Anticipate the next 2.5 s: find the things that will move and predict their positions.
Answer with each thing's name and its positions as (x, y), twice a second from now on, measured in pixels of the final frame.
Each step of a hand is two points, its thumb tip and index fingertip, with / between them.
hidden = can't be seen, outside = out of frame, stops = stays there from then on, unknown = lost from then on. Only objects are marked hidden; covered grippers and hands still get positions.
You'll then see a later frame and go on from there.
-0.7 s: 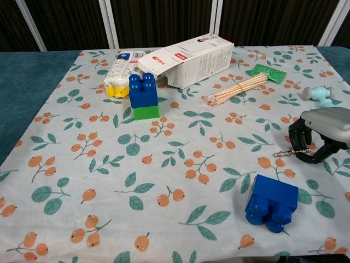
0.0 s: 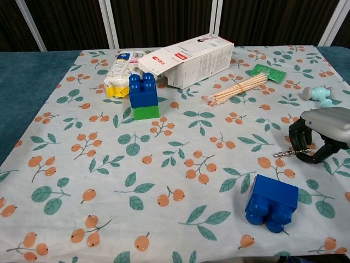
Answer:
shiny beaded metal rod: (293, 152) (292, 152) (292, 146) (293, 115) (285, 62) (268, 26)
right robot hand: (298, 155)/(297, 150) (298, 155)/(297, 150) (298, 149)/(297, 144) (299, 119)/(298, 113) (291, 69)/(292, 61) (276, 35)/(278, 26)

